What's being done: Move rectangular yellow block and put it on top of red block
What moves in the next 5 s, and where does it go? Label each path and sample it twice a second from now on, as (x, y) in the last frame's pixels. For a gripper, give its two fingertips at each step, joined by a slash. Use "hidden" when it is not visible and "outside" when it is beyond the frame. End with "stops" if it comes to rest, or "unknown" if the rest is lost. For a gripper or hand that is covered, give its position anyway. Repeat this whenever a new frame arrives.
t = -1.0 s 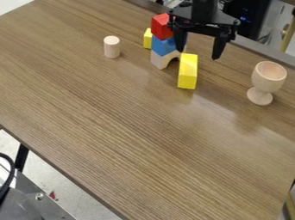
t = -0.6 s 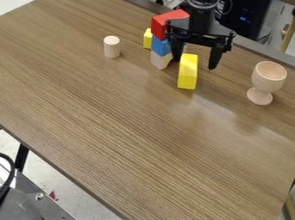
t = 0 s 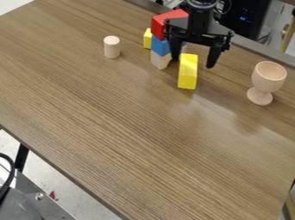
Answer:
yellow rectangular block: (188, 71) (189, 71) (194, 68) (199, 65) (193, 39) (184, 13) (182, 4) (177, 3) (172, 1) (174, 4) (174, 6)
black robot gripper: (176, 60)/(209, 68) (173, 69)/(206, 78) (179, 72)/(207, 79) (185, 75)/(209, 81) (177, 50)/(199, 56) (163, 22)/(183, 29) (159, 14)/(178, 22) (155, 12)/(173, 20) (151, 10)/(167, 18) (153, 12)/(169, 22) (150, 16)/(171, 28)

